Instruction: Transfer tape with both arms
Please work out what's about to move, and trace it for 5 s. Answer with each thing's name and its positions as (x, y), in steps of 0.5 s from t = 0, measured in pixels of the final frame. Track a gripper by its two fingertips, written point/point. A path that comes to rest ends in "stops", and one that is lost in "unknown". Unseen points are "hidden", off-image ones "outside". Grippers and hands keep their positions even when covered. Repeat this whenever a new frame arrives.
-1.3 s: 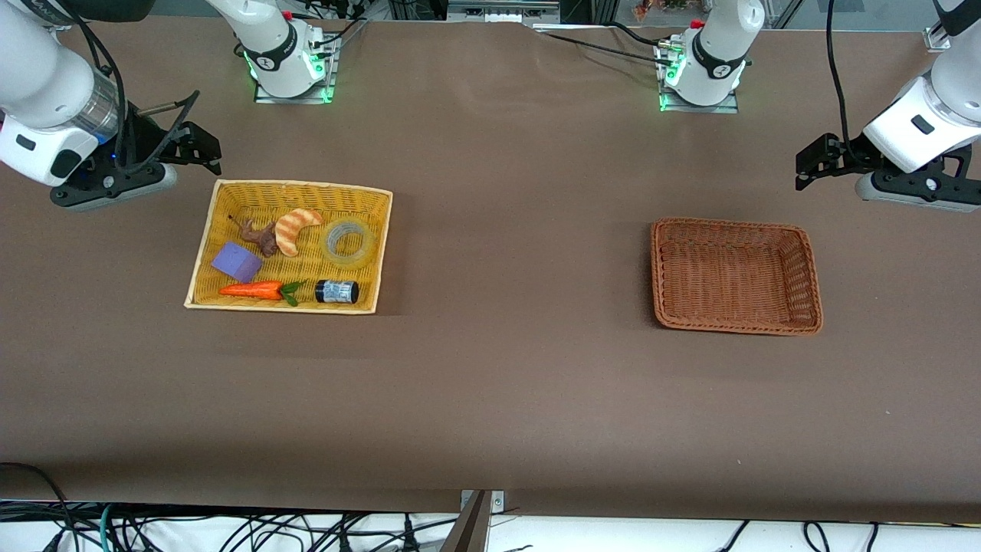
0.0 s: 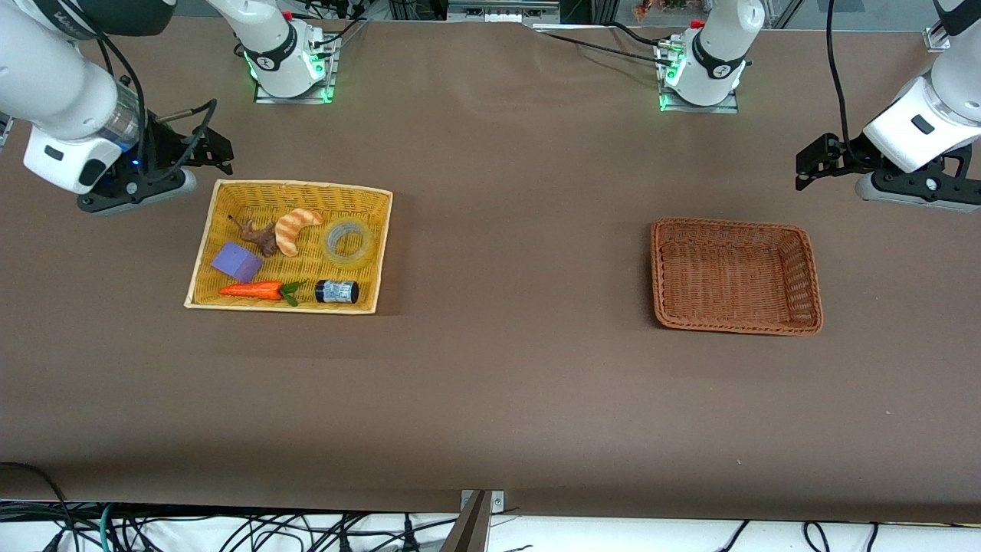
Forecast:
yellow tape roll: (348, 242) (348, 242) (348, 242) (348, 242) (348, 242) (351, 244) (404, 230) (464, 215) (520, 209) (525, 214) (529, 218)
robot's left gripper: (800, 185)/(861, 194) (800, 185)/(861, 194) (800, 185)/(862, 194) (800, 185)/(862, 194) (800, 185)/(862, 194) (800, 185)/(862, 194) (800, 185)/(862, 194) (801, 184)/(863, 193) (799, 184)/(859, 193) (790, 194)/(849, 203) (778, 194)/(835, 205)
robot's right gripper: (171, 186)/(227, 170) (200, 203)/(252, 189) (255, 226)/(301, 216) (291, 237)/(332, 228) (311, 250)/(346, 242) (324, 249)/(333, 247) (311, 244)/(321, 242) (410, 210)/(420, 209) (492, 203)/(501, 203) (504, 214)/(513, 214) (451, 225)/(490, 227)

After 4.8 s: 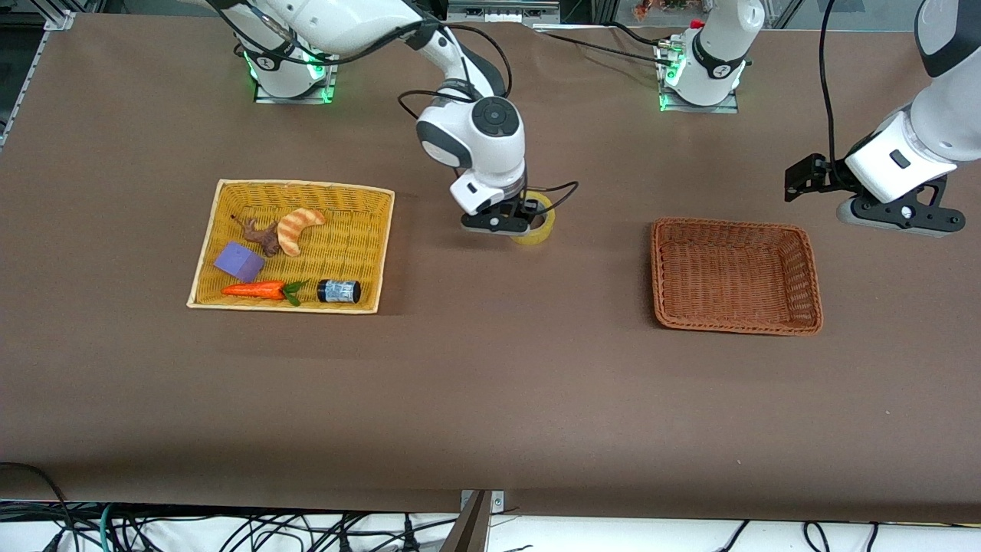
yellow tape roll: (529, 218) (529, 218) (529, 218) (529, 218) (529, 218) (537, 222) hidden hidden (713, 281) stops
robot's left gripper: (789, 196)/(847, 205) (735, 192)/(788, 207) (608, 215)/(651, 236) (535, 216)/(569, 238) (528, 218)/(557, 236) (542, 228)/(549, 233) (605, 239)/(615, 242) (726, 273)/(737, 276) (729, 280)/(748, 287) (751, 278)/(805, 294) (815, 255)/(879, 265)
robot's right gripper: (490, 224)/(515, 227) (337, 217)/(387, 211) (175, 183)/(230, 167) (168, 183)/(220, 166) (171, 186)/(223, 170) (170, 187)/(222, 171) stops

